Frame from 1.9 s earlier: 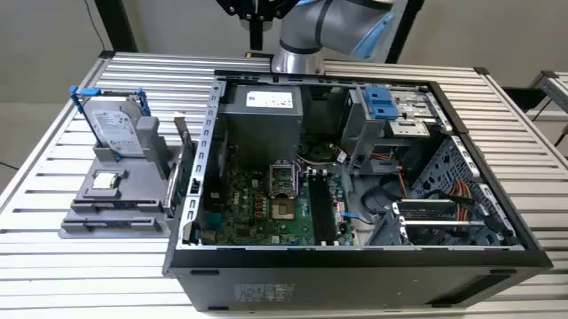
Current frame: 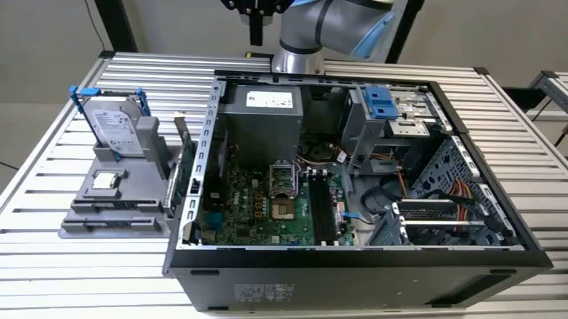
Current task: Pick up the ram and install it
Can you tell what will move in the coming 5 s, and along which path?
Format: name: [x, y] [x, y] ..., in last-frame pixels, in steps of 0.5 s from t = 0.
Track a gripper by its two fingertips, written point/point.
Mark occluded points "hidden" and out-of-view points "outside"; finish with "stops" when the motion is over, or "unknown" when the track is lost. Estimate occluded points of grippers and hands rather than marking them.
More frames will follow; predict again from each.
gripper: [258, 43]/[258, 43] [258, 41]/[258, 41] [258, 41]/[258, 41] [257, 41]/[257, 41] [254, 43]/[254, 43] [251, 44]/[251, 44] [242, 46]/[242, 46] [233, 48]/[233, 48] [225, 50]/[225, 50] [215, 52]/[215, 52] [204, 53]/[204, 53]

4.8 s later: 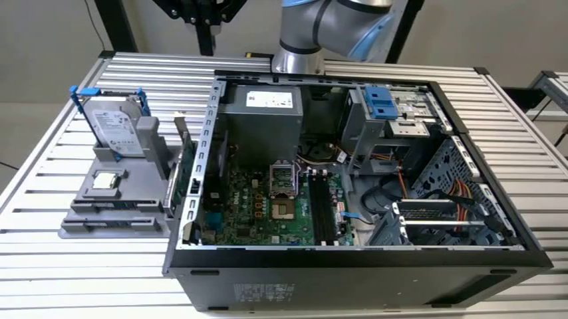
gripper: [208, 52]/[208, 52] [198, 53]/[198, 53] [187, 54]/[187, 54] [174, 55]/[174, 55] [162, 55]/[162, 55] [148, 55]/[148, 55] [135, 55]/[135, 55] [120, 56]/[120, 56] [108, 56]/[108, 56] [96, 56]/[96, 56] [84, 56]/[84, 56]

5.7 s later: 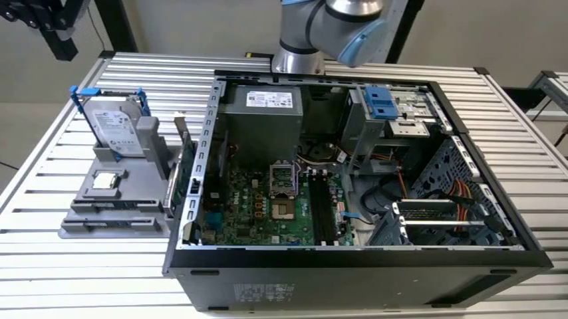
gripper: [68, 56]/[68, 56] [58, 57]/[58, 57] [55, 57]/[55, 57] [54, 57]/[54, 57] [55, 60]/[55, 60] [51, 70]/[51, 70] [46, 83]/[46, 83] [45, 93]/[45, 93] [46, 100]/[46, 100] [46, 107]/[46, 107] [45, 111]/[45, 111]

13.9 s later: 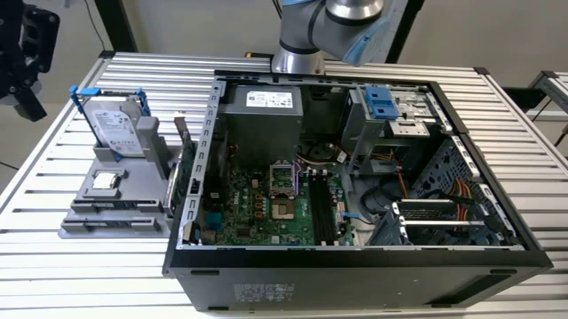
gripper: [36, 116]/[36, 116] [36, 116]/[36, 116] [35, 117]/[35, 117] [35, 117]/[35, 117] [35, 118]/[35, 118] [35, 118]/[35, 118] [35, 119]/[35, 119] [35, 119]/[35, 119] [35, 119]/[35, 119] [35, 119]/[35, 119] [44, 85]/[11, 138]

